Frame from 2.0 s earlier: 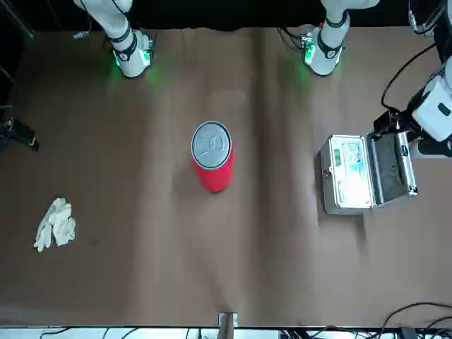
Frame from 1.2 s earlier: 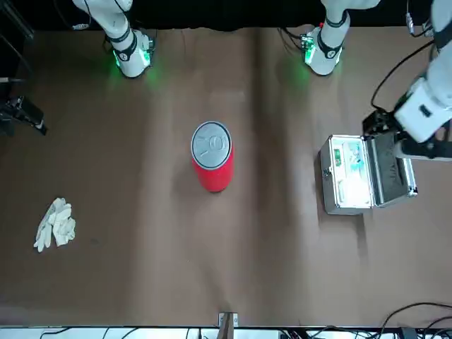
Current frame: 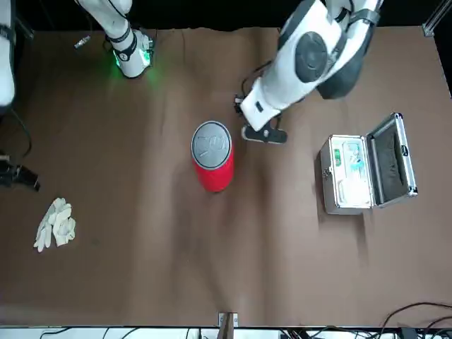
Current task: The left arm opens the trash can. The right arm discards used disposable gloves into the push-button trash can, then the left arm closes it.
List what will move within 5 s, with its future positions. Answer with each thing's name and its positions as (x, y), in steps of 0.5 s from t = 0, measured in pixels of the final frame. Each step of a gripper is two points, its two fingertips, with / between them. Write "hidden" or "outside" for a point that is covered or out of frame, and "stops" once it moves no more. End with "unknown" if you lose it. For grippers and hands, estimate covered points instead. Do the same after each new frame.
white disposable gloves: (56, 224) (56, 224) (56, 224) (56, 224) (56, 224) (56, 224) (56, 224) (56, 224) (55, 224) (57, 222) (64, 214)
left gripper: (39, 185)/(37, 191) (46, 215)/(44, 220) (60, 216)/(58, 222) (62, 216)/(59, 222) (63, 217)/(60, 223) (62, 222)/(59, 227) (62, 224)/(59, 229) (64, 222)/(60, 226) (60, 220)/(58, 225) (60, 218)/(58, 223) (65, 209)/(64, 213)
right gripper: (237, 110)/(240, 114) (215, 121)/(218, 124) (203, 132)/(206, 134) (197, 136)/(201, 139) (194, 139)/(198, 142) (194, 140)/(197, 142) (193, 138)/(197, 140) (198, 131)/(201, 134) (225, 125)/(229, 129) (268, 123)/(272, 128) (319, 126)/(321, 131)

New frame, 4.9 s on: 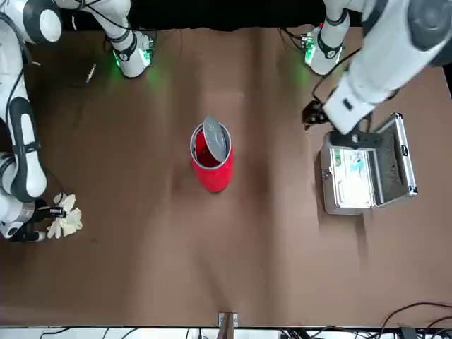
white disposable gloves: (65, 217) (60, 208) (90, 179) (129, 156) (169, 139) (188, 130) (193, 140) (197, 144) (199, 147) stops
left gripper: (66, 212)/(65, 216) (61, 199)/(60, 204) (89, 165)/(88, 171) (132, 137)/(131, 143) (174, 119)/(171, 125) (192, 113)/(190, 119) (201, 127)/(198, 132) (205, 131)/(202, 136) (207, 135)/(204, 140) (206, 140)/(205, 145) (207, 144)/(206, 149)
right gripper: (304, 124)/(307, 129) (359, 132)/(361, 137) (375, 136)/(377, 140) (372, 136)/(374, 140) (374, 152)/(376, 157) (363, 153)/(365, 158) (358, 154)/(360, 159) (356, 158)/(358, 163) (352, 158)/(354, 163) (347, 157)/(349, 162) (344, 157)/(346, 162)

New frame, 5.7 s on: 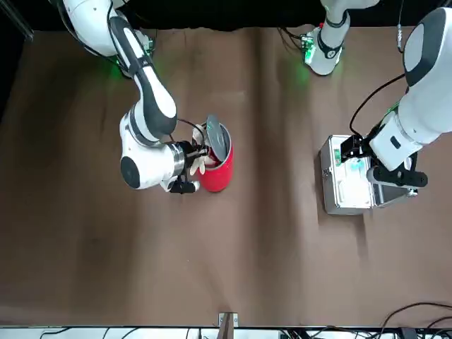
left gripper: (208, 148)/(207, 153) (210, 148)/(208, 153) (210, 149)/(208, 154) (203, 152)/(201, 157) (173, 157)/(173, 162) (127, 163)/(126, 168) (91, 151)/(89, 156) (78, 143)/(76, 148) (67, 137)/(65, 142) (53, 136)/(50, 141) (51, 135)/(48, 141)
right gripper: (340, 157)/(343, 162) (338, 157)/(340, 162) (329, 154)/(331, 159) (307, 144)/(309, 149) (268, 126)/(270, 131) (232, 124)/(234, 129) (204, 135)/(206, 139) (199, 140)/(202, 144) (200, 140)/(203, 145) (207, 132)/(210, 136) (206, 134)/(209, 138)

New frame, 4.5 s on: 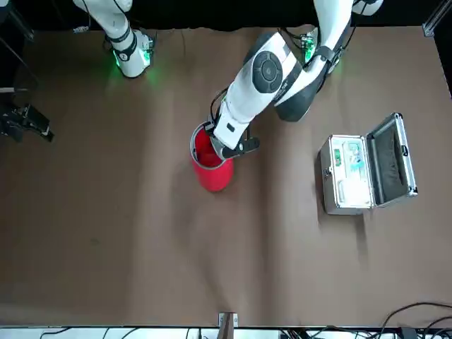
grey trash can lid: (218, 137) (218, 137) (216, 137) (214, 139) (212, 141) (211, 142) stops
left gripper: (53, 136)/(50, 141) (51, 135)/(48, 141) (44, 133)/(40, 138) (34, 130)/(31, 136) (26, 123)/(23, 129) (26, 120)/(23, 126) stops
right gripper: (207, 132)/(210, 136) (206, 134)/(209, 138) (202, 134)/(204, 138) (198, 134)/(200, 138) (195, 137)/(198, 141) (194, 138)/(197, 142) stops

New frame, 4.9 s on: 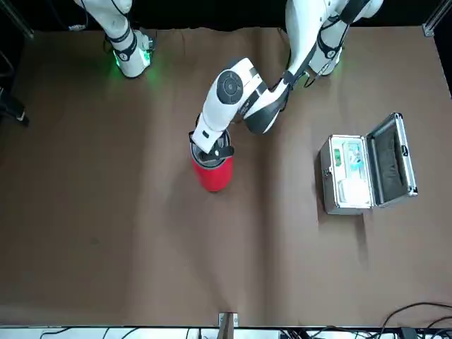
right gripper: (194, 141)/(196, 145) (194, 141)/(196, 145) (194, 141)/(196, 145) (194, 141)/(196, 145) (194, 141)/(196, 145) (194, 141)/(196, 145) (194, 141)/(196, 144) (194, 139)/(197, 143) (204, 140)/(206, 144) (232, 147)/(235, 152) (284, 156)/(286, 161)

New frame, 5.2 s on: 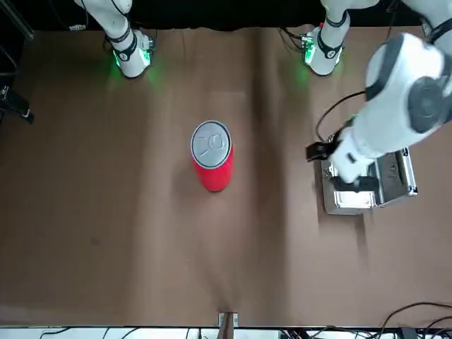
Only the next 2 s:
right gripper: (307, 156)/(309, 161) (346, 151)/(348, 156) (379, 135)/(382, 140) (383, 133)/(385, 138) (383, 136)/(385, 141)

